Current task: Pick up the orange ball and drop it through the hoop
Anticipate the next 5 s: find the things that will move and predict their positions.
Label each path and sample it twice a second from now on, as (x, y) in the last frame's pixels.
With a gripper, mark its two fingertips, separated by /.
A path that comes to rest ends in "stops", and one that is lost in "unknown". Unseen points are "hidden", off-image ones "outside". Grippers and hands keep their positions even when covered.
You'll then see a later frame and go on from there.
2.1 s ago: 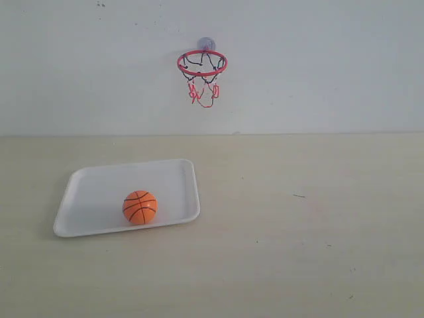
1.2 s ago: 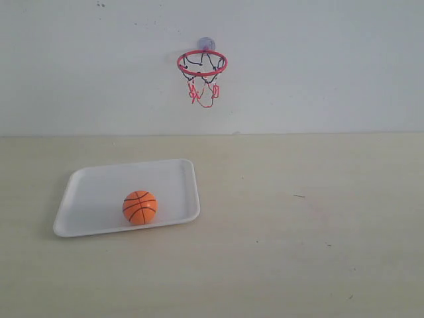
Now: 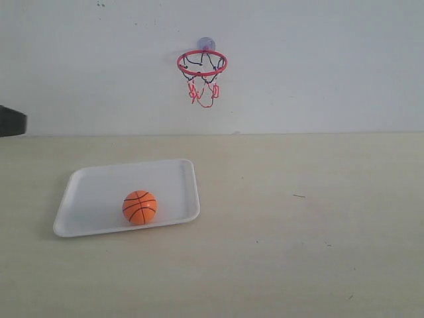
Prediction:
small orange basketball: (140, 207) (140, 207) (140, 207) (140, 207) (140, 208) (141, 208) (147, 175) (150, 118) (158, 61) (166, 5) (174, 26)
robot's left gripper: (15, 120)/(18, 120) (109, 168)/(111, 169) (121, 167)/(125, 171) (119, 177)/(149, 197) (126, 196)/(158, 215) (127, 197)/(159, 214) (132, 177)/(157, 190) (131, 81)/(160, 92) (103, 43)/(132, 36) (158, 10)/outside (169, 39)/(187, 27)

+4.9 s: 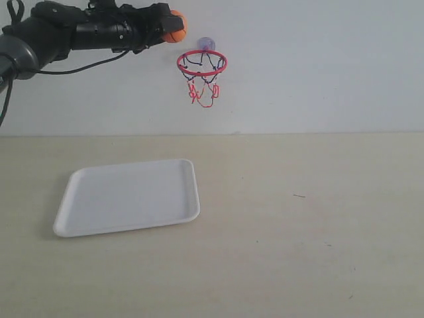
small orange basketball: (172, 27) (182, 21) (191, 17) (194, 17) (194, 23) (208, 93) (235, 170) (269, 252) hidden hidden hidden
robot's left gripper: (166, 35)/(184, 23) (178, 35)/(195, 26) (185, 23)/(201, 11) (188, 25)/(203, 12) (189, 32)/(205, 22) (186, 35)/(206, 20) (184, 36)/(205, 22) (135, 44)/(136, 43) (130, 117)/(132, 117) (81, 248)/(83, 248) (88, 155)/(90, 155)

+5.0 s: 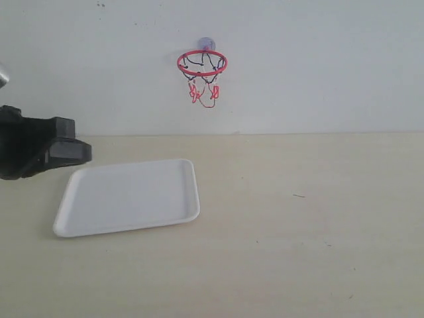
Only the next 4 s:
robot's left gripper: (84, 150)/(87, 149) outside outside outside outside outside outside outside outside

